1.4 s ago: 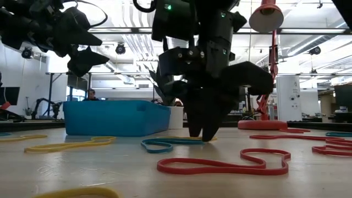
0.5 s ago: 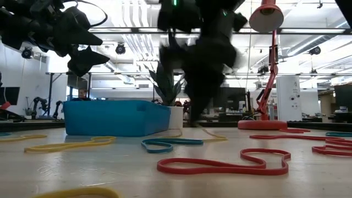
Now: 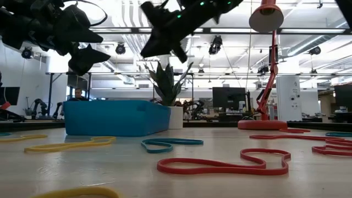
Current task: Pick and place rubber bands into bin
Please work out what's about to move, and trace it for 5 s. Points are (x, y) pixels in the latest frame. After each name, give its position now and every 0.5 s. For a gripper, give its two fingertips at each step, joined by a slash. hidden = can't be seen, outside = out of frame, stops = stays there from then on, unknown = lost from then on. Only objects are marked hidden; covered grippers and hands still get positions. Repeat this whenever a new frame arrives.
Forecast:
red rubber band: (294, 131) (294, 131) (294, 131) (294, 131) (294, 131) (289, 131) (282, 130) (273, 130) (259, 131) stops
robot's right gripper: (139, 55)/(139, 55) (133, 94)/(135, 95) (184, 85)/(183, 87) (265, 91)/(272, 93) (282, 115)/(295, 115) (281, 132)/(294, 131) (271, 132)/(279, 132) (268, 132)/(268, 132) (212, 90)/(212, 90) (249, 116)/(249, 116) (254, 127)/(265, 128)

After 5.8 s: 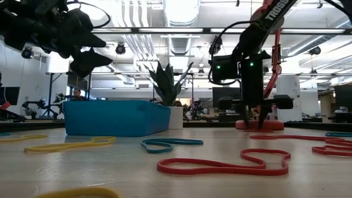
red rubber band: (259, 131) (255, 131) (253, 130) (253, 130) (253, 130) (253, 130) (252, 130) (214, 119) (176, 108) (146, 99) hidden
robot's left gripper: (111, 59)/(105, 44) (112, 57)/(106, 42) (116, 43)/(109, 26) (115, 41)/(107, 24) (115, 43)/(108, 25) (116, 44)/(108, 27) (116, 44)/(108, 27) (116, 39)/(109, 22) (94, 14)/outside (80, 12)/outside (89, 31)/(77, 13)
robot's right gripper: (250, 134)/(258, 134) (241, 130)/(241, 130) (180, 70)/(180, 70) (232, 98)/(234, 98) (242, 127)/(253, 126) (242, 131)/(253, 131) (239, 130)/(239, 130) (197, 88)/(197, 88) (150, 63)/(150, 63) (144, 73)/(149, 75) (223, 76)/(227, 78)

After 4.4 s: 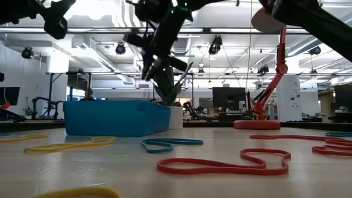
blue rubber band: (341, 134) (341, 134) (341, 134) (341, 134) (339, 134) (327, 132) (316, 131) hidden hidden hidden hidden
robot's left gripper: (78, 3)/outside (88, 27)/(75, 8) (92, 39)/(81, 22) (100, 30)/(91, 10) (115, 21)/(109, 1) (126, 21)/(121, 0) (120, 10)/outside (113, 5)/outside outside outside (89, 7)/outside
robot's right gripper: (142, 78)/(145, 79) (205, 71)/(210, 73) (304, 77)/(311, 79) (346, 117)/(349, 114) (341, 135)/(346, 131) (351, 141)/outside (350, 142)/(350, 142) (214, 69)/(214, 69) (131, 74)/(131, 74) (143, 86)/(150, 89) (217, 85)/(222, 86)

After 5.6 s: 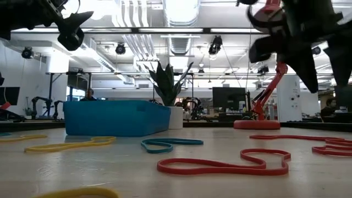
blue rubber band: hidden hidden hidden (300, 129) (210, 69) (141, 84) hidden hidden hidden hidden hidden
robot's left gripper: (96, 18)/outside (95, 14)/outside (96, 15)/outside (96, 15)/outside (96, 15)/outside outside outside outside outside (86, 1)/outside (93, 11)/outside
robot's right gripper: (318, 95)/(342, 90) (350, 137)/outside outside (304, 134)/(304, 134) (206, 57)/(206, 57) (128, 57)/(128, 57) (150, 84)/(158, 86) (224, 89)/(228, 88) (274, 102)/(283, 103) (296, 133)/(297, 131) (293, 141)/(285, 137)

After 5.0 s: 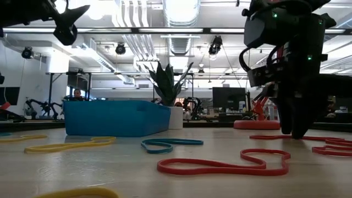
red rubber band: (296, 138) (296, 138) (294, 138) (251, 118) (157, 64) hidden hidden hidden hidden hidden hidden
robot's left gripper: (93, 11)/outside (93, 12)/outside (93, 10)/outside (93, 10)/outside (93, 9)/outside (88, 3)/outside outside (92, 3)/outside (25, 48)/(18, 29) outside outside
robot's right gripper: (293, 141)/(285, 137) (300, 151)/(294, 149) (284, 150)/(284, 150) (219, 99)/(219, 99) (152, 32)/(152, 32) (131, 75)/(133, 76) (145, 62)/(151, 64) (155, 57)/(161, 60) (168, 58)/(172, 60) (177, 72)/(177, 73) (175, 75)/(176, 77)

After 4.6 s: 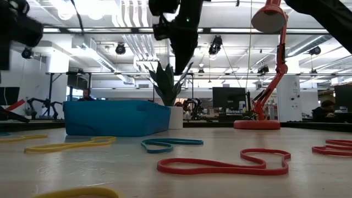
blue rubber band: (2, 134) (2, 134) (2, 134) (19, 132) (93, 75) hidden hidden hidden hidden hidden hidden
yellow rubber band: (20, 138) (20, 138) (20, 138) (20, 138) (20, 138) (20, 138) (20, 138) (20, 138) (20, 138) (18, 139) (11, 141)
robot's left gripper: outside outside outside (30, 125)/(30, 125) (98, 57)/(98, 57) (123, 92)/(126, 88) (42, 74)/(40, 62) (2, 107)/outside outside outside outside
robot's right gripper: (178, 75)/(179, 75) (175, 74)/(176, 76) (174, 72)/(177, 75) (175, 71)/(178, 74) (185, 52)/(188, 54) (210, 51)/(213, 53) (204, 63)/(206, 64) (197, 67)/(200, 67) (197, 67)/(200, 68) (198, 69)/(201, 69) (203, 77)/(206, 77)

